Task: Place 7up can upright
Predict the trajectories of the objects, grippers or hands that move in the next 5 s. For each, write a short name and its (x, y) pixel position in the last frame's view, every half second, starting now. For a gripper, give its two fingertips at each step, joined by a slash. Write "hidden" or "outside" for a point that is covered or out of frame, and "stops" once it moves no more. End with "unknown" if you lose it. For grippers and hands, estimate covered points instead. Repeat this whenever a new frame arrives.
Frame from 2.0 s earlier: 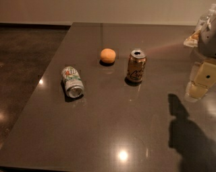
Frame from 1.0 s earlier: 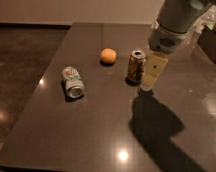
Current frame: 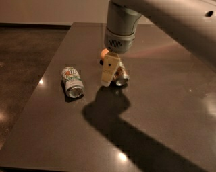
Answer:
copper LaCroix can: (119, 71) (102, 71) (87, 76) (88, 76) (88, 76) (88, 76) (88, 76) (88, 76) (88, 76) (89, 76) (90, 76)
robot gripper: (105, 85)/(118, 49) (98, 85)/(115, 51) (90, 86)/(117, 52) (81, 87)/(113, 54) (74, 89)/(109, 57) (68, 89)/(105, 59) (60, 89)/(100, 61) (44, 90)/(90, 62) (33, 92)/(82, 64) (31, 97)/(80, 70) (31, 99)/(80, 74)

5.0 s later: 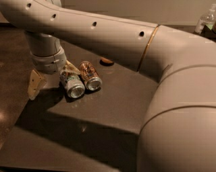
white 7up can: (72, 83) (72, 84) (67, 87) (66, 89) (64, 92) (64, 91) (63, 87) (62, 81) (64, 80) (68, 81) (72, 83)
robot gripper: (31, 99)/(80, 74) (36, 97)/(79, 75) (45, 93)/(71, 78) (46, 93)/(66, 80) (43, 94)/(62, 82) (41, 92)/(62, 78) (38, 85)/(58, 71) (36, 75)/(55, 64) (39, 71)/(57, 62) (44, 72)/(61, 62) (49, 72)/(66, 63)

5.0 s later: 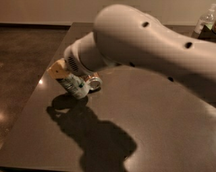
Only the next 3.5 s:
white 7up can: (72, 83) (74, 83) (76, 84) (80, 86) (83, 85) (85, 83) (88, 85) (62, 100)
copper LaCroix can: (91, 75) (97, 72) (103, 69) (106, 68) stops
robot gripper: (49, 72)/(66, 63) (57, 73)/(72, 65) (65, 74)/(78, 67) (74, 77)/(86, 70) (76, 76)/(91, 69) (76, 73)/(93, 66) (75, 72)/(97, 65) (63, 81)/(106, 67)

